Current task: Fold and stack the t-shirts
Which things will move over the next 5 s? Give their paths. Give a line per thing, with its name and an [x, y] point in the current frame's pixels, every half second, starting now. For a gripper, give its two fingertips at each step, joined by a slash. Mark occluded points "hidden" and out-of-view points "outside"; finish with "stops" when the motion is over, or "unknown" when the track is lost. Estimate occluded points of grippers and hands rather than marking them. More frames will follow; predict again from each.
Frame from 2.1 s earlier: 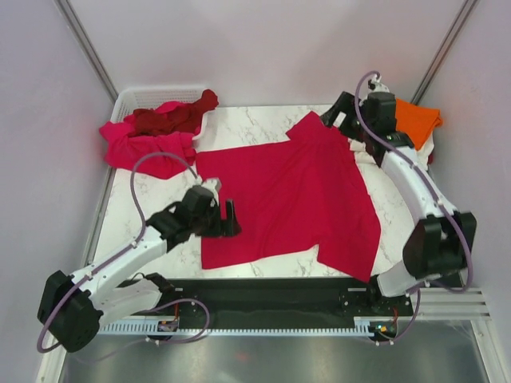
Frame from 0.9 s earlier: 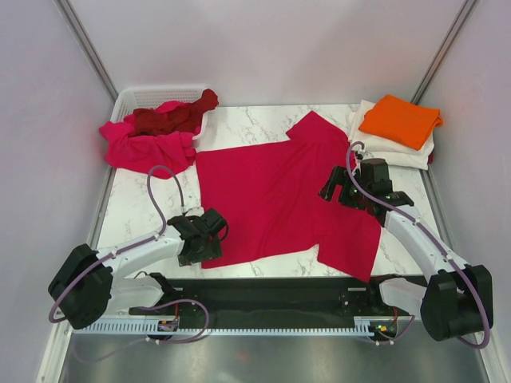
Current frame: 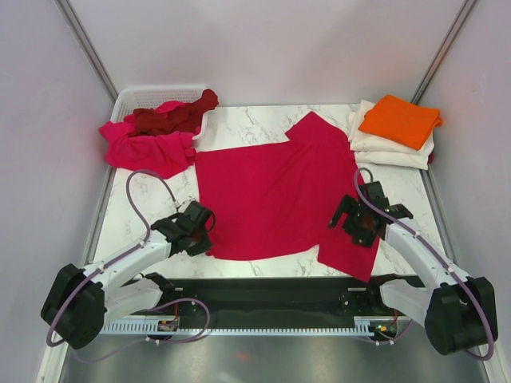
crimson t-shirt: [292, 197] [292, 197] [291, 196] [289, 196] [285, 192] [286, 185] [287, 178] stops
robot's left gripper: [208, 248]/[208, 248] [211, 244]/[211, 244] [210, 241]/[210, 241] [213, 239]/[213, 239] [211, 238]/[211, 238] [207, 213]/[207, 213] [205, 194]/[205, 194] [204, 203]/[204, 203] [196, 199]/[211, 194] [190, 217]/[209, 208] [198, 221]/[214, 212]
robot's right gripper: [328, 227]/[350, 241] [336, 251]/[356, 262] [339, 262]/[349, 267] [343, 255]/[343, 255] [350, 243]/[350, 243] [330, 195]/[330, 195] [338, 170]/[338, 170] [354, 178]/[354, 178] [342, 166]/[367, 166] [344, 173]/[371, 181] [335, 186]/[361, 194]

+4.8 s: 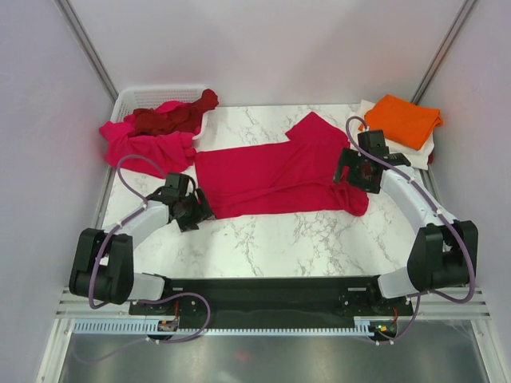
crimson t-shirt: [287, 175] [284, 176] [275, 178] [270, 179] [270, 179] [273, 180] [274, 181] [274, 181] [274, 181] [273, 179] [280, 177]
robot's left gripper: [198, 226]/[215, 217] [207, 212]/[207, 212] [185, 210]/[185, 210] [190, 221]/[190, 221] [191, 220]/[191, 220] [196, 221]/[196, 221] [194, 217]/[194, 217] [191, 216]/[191, 216] [191, 217]/[191, 217] [189, 217]/[189, 217] [182, 212]/[182, 212]
robot's right gripper: [336, 181]/[361, 189] [336, 193]/[362, 201] [341, 210]/[364, 219] [322, 219]/[337, 222] [335, 216]/[335, 216] [359, 185]/[359, 185] [352, 192]/[377, 200] [350, 207]/[365, 220] [352, 215]/[356, 220] [354, 204]/[357, 208] [382, 189]/[382, 189]

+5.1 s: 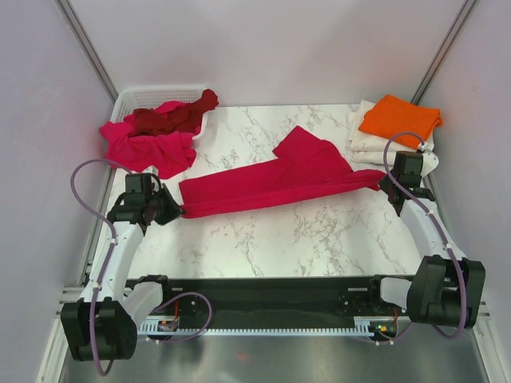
crimson t-shirt: [281, 177] [276, 191] [275, 194] [274, 197] [275, 206] [279, 212] [279, 212] [279, 212] [280, 212] [281, 211] [283, 209]
robot's left gripper: [183, 212]/[183, 212] [188, 217]/[189, 217] [169, 214]/[186, 204] [185, 208]/[197, 201] [204, 177]/[215, 173] [214, 154]/[230, 154] [190, 151]/[215, 151] [182, 184]/[209, 185] [182, 184]/[209, 185] [187, 182]/[214, 182] [200, 164]/[222, 163]
robot's right gripper: [388, 184]/[388, 184] [386, 180]/[406, 197] [319, 193]/[339, 201] [311, 199]/[329, 205] [316, 220]/[337, 229] [316, 229]/[340, 237] [322, 147]/[347, 155] [319, 142]/[340, 147] [323, 154]/[335, 156] [336, 153]/[336, 153] [344, 142]/[344, 142]

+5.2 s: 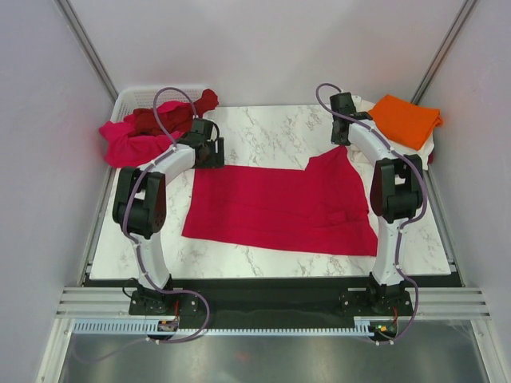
crimson t-shirt: [284, 207] [284, 207] [285, 207] [284, 209] [281, 214] [279, 217] [277, 217] [280, 221] [280, 222] [280, 220] [279, 214]
robot's left gripper: [200, 166]/[220, 165] [193, 168]/[212, 167] [203, 167]/[207, 166] [203, 161]/[203, 161] [197, 179]/[197, 179] [194, 180]/[194, 180] [204, 159]/[204, 159] [197, 181]/[197, 181] [168, 176]/[194, 180] [202, 173]/[226, 180] [219, 200]/[242, 204]
robot's right gripper: [345, 143]/[345, 143] [345, 145]/[345, 145] [343, 146]/[343, 146] [349, 149]/[349, 149] [354, 184]/[354, 184] [362, 204]/[362, 204] [363, 203]/[363, 203] [368, 209]/[368, 209] [358, 215]/[380, 232] [328, 220]/[350, 234] [318, 187]/[340, 197]

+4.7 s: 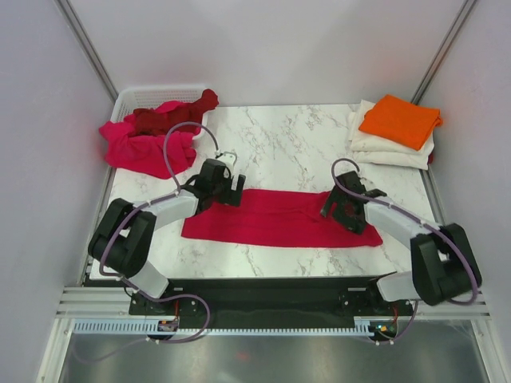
crimson t-shirt: [279, 219] [278, 210] [277, 202] [276, 193] [276, 193] [276, 193] [276, 193] [275, 195] [274, 191] [275, 180] [275, 171]
robot's left gripper: [217, 190]/[240, 196] [239, 217]/[262, 219] [271, 233]/[294, 234] [250, 227]/[273, 230] [240, 250]/[257, 252] [253, 266]/[258, 267] [256, 268]/[256, 268] [252, 271]/[252, 271] [258, 262]/[258, 262] [249, 230]/[249, 230] [253, 197]/[253, 197]
robot's right gripper: [325, 216]/[348, 229] [291, 138]/[311, 147] [269, 128]/[287, 133] [299, 135]/[322, 141] [313, 221]/[331, 226] [305, 243]/[323, 247] [296, 269]/[308, 270] [301, 269]/[301, 269] [295, 253]/[295, 253] [299, 216]/[299, 216] [300, 190]/[300, 190]

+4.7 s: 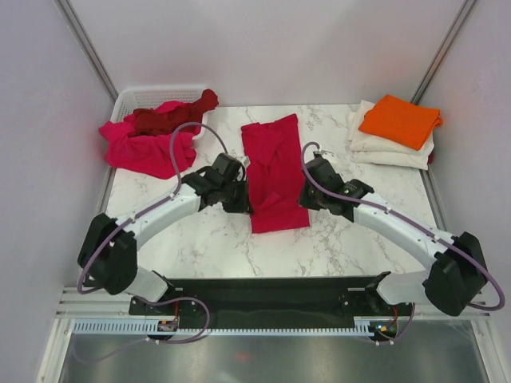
robot's left gripper: [252, 212]/[252, 212] [254, 186]/[254, 186] [253, 179]/[256, 178] [240, 162]/[256, 162] [262, 191]/[273, 193] [266, 179]/[277, 181] [256, 155]/[268, 155] [239, 201]/[256, 202] [243, 216]/[257, 215] [248, 215]/[259, 213] [255, 215]/[256, 215]
robot's right gripper: [300, 200]/[300, 200] [301, 182]/[301, 182] [298, 172]/[301, 173] [301, 159]/[323, 163] [293, 175]/[296, 175] [285, 172]/[292, 174] [291, 166]/[309, 168] [295, 212]/[317, 215] [296, 214]/[315, 218] [295, 214]/[311, 217] [297, 215]/[306, 217]

